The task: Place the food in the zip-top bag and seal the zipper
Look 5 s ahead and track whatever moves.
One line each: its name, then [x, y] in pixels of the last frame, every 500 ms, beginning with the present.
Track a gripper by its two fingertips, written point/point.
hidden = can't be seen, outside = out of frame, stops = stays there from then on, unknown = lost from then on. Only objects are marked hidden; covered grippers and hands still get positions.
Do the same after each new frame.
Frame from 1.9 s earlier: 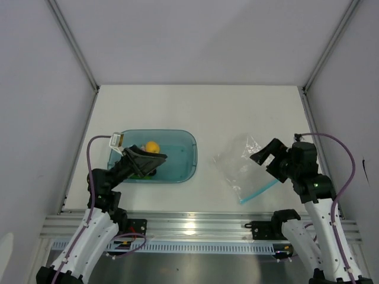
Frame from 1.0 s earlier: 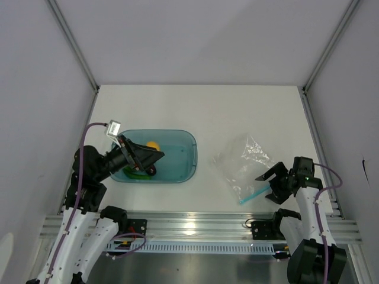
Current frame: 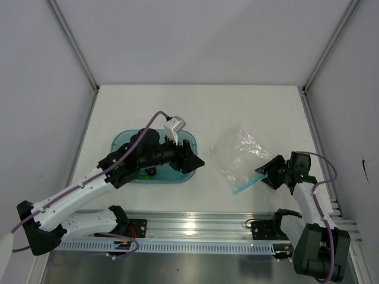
clear zip-top bag with blue zipper: [240, 158] [238, 156] [236, 155] [236, 154] [236, 154] [236, 154] [234, 152] [231, 151] [232, 161] [232, 166] [231, 165]
robot's left gripper: [194, 156]/[204, 162] [195, 157]/[205, 164] [213, 161]/[227, 173] [213, 160]/[227, 174] [210, 162]/[223, 175] [210, 163]/[223, 176] [210, 163]/[223, 176] [213, 160]/[229, 176] [218, 153]/[235, 170] [227, 155]/[244, 172] [227, 161]/[244, 176]
robot's right gripper: [256, 170]/[262, 179] [256, 174]/[256, 174] [249, 162]/[249, 162] [254, 174]/[259, 181] [256, 167]/[259, 172] [256, 164]/[258, 168] [254, 163]/[254, 164] [248, 153]/[248, 153] [246, 158]/[246, 158] stops

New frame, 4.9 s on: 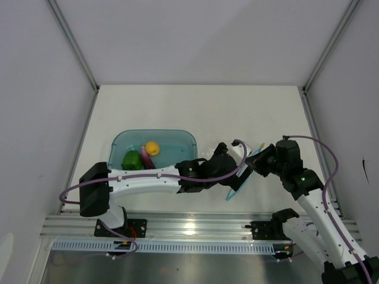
clear zip-top bag with blue zipper: [231, 165] [228, 165] [229, 164] [236, 164] [239, 163] [240, 162] [243, 161] [257, 153] [253, 155] [246, 159] [245, 161]
robot's left gripper: [227, 160]/[244, 176] [232, 168]/[233, 169] [235, 168]/[235, 168] [240, 162]/[240, 162] [240, 162]/[240, 162] [240, 162]/[240, 162] [242, 161]/[242, 161] [253, 161]/[253, 161] [237, 162]/[237, 162] [235, 158]/[241, 159] [219, 150]/[235, 157]
robot's right gripper: [244, 160]/[244, 160] [244, 159]/[244, 159] [244, 153]/[253, 160] [251, 162]/[261, 168] [258, 155]/[275, 165] [253, 157]/[268, 166] [252, 162]/[258, 166] [275, 151]/[275, 151] [277, 155]/[277, 155] [261, 157]/[261, 157] [259, 153]/[259, 153]

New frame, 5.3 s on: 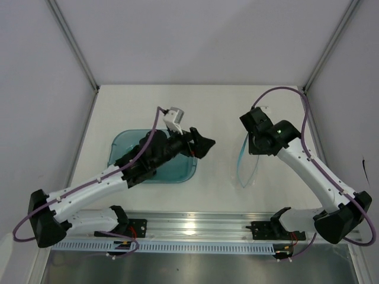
clear zip-top bag with blue zipper: [245, 160] [242, 160] [242, 161] [241, 161] [240, 161] [238, 162] [235, 161] stops
orange fruit: hidden [153, 149] [154, 148] [155, 148] [156, 147] [163, 139] [215, 140] [235, 157] [235, 162] [236, 163] [236, 165]
robot's left gripper: [197, 135]/[214, 140] [152, 143]/[171, 136] [144, 151]/[162, 143] [144, 150]/[160, 143] [150, 147]/[160, 142] [156, 139]/[166, 135] [210, 137]/[217, 140] [235, 156]/[241, 162] [226, 157]/[236, 161] [217, 154]/[235, 160] [164, 129]/[184, 127]
robot's right gripper: [257, 150]/[257, 150] [253, 150]/[253, 150] [252, 150]/[252, 150] [251, 150]/[251, 150] [251, 150]/[251, 150] [249, 150]/[249, 150] [244, 149]/[244, 149] [241, 150]/[241, 150] stops

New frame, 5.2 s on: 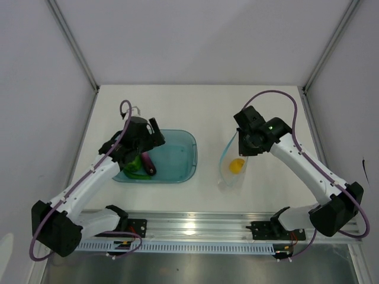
clear zip-top bag with blue zipper: [233, 162] [234, 163] [234, 163] [231, 163] [230, 161] [234, 158] [235, 159] [236, 162] [234, 162] [235, 156] [236, 148]
purple eggplant: [147, 160] [148, 160] [149, 159] [169, 149] [195, 156] [211, 172] [224, 168] [229, 166] [231, 163] [233, 161] [234, 159]
robot's left gripper: [144, 144]/[163, 137] [142, 164]/[158, 152] [148, 170]/[155, 165] [154, 152]/[162, 147] [192, 168]/[197, 169] [206, 185]/[211, 185] [221, 182]/[226, 178] [229, 175]/[233, 167] [224, 173]/[234, 160] [209, 168]/[218, 165] [181, 156]/[195, 155]
robot's right gripper: [244, 154]/[244, 154] [245, 155]/[245, 155] [245, 156]/[245, 156] [245, 156]/[245, 156] [245, 151]/[245, 151] [248, 148]/[248, 148] [244, 147]/[244, 147] [243, 150]/[243, 150] [243, 151]/[243, 151] [244, 146]/[244, 146] [243, 146]/[243, 146]

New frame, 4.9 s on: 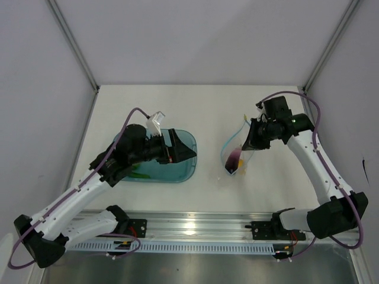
clear zip-top bag with blue zipper: [236, 151] [235, 150] [234, 153] [235, 150] [238, 155] [245, 158] [247, 155] [245, 157] [242, 158] stops
orange fruit: [239, 165] [238, 167] [233, 167] [228, 162] [225, 174] [243, 174] [246, 169] [243, 171] [241, 173] stops
purple eggplant: [234, 160] [232, 160] [229, 162] [236, 160] [238, 166] [246, 167] [246, 158] [242, 160] [239, 161] stops
green bell pepper: [131, 159] hidden hidden [131, 159] hidden hidden [131, 159] [131, 159] [131, 159] [131, 158] [136, 149]
robot's left gripper: [182, 155]/[196, 154] [206, 153]/[221, 154] [222, 154]/[230, 156] [240, 144]/[240, 144] [248, 145]/[248, 145] [234, 157]/[234, 157] [198, 140]/[213, 142] [135, 150]/[152, 138] [125, 166]/[140, 152] [126, 165]/[140, 152] [131, 160]/[140, 150]
robot's right gripper: [243, 148]/[243, 148] [238, 148]/[238, 148] [238, 150]/[238, 150] [250, 136]/[250, 136] [251, 138]/[251, 138] [255, 149]/[255, 149] [255, 144]/[255, 144] [251, 146]/[251, 146] [247, 149]/[247, 149] stops

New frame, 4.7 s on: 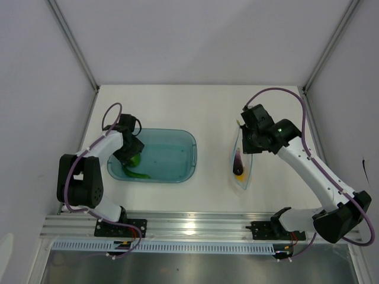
clear zip-top bag with blue zipper: [241, 159] [240, 160] [239, 160] [237, 160] [237, 161] [235, 163] [233, 162] stops
purple eggplant: [238, 163] [236, 163] [236, 164] [234, 164] hidden [233, 163] hidden hidden [230, 160] stops
green bell pepper: [131, 157] [138, 144] [181, 127] [227, 155] [237, 164] [226, 162] [230, 160] [229, 156] [236, 170] [236, 173] [237, 174]
robot's left gripper: [128, 163]/[139, 153] [134, 152]/[143, 143] [180, 132]/[186, 132] [227, 159]/[229, 163] [232, 167]/[236, 169] [218, 166]/[227, 167] [221, 162]/[232, 165] [218, 159]/[231, 162] [208, 154]/[226, 161] [160, 141]/[181, 138] [130, 158]/[147, 144]

